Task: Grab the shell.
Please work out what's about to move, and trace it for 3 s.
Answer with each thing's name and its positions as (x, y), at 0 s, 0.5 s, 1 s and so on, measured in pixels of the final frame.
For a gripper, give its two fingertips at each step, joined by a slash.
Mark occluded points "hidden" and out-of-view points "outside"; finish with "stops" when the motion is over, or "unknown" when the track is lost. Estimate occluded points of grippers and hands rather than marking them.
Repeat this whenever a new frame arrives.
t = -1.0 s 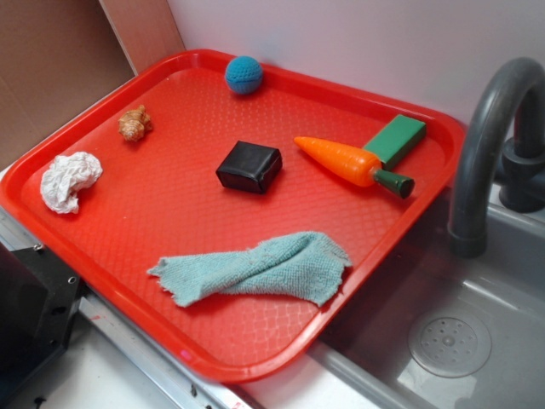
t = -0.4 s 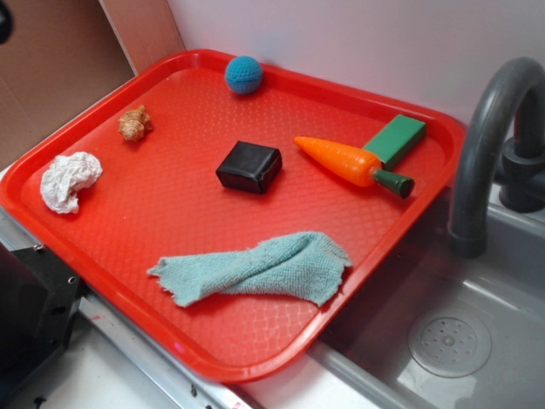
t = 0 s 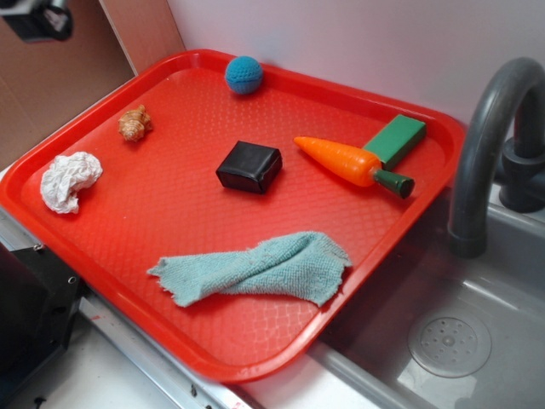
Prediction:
robot's right gripper: outside/(53, 35) (53, 65)/(111, 61) (90, 94)/(144, 90) (123, 118)/(173, 115) (134, 128)/(175, 125) (124, 123)/(159, 118) (99, 23)/(139, 15)

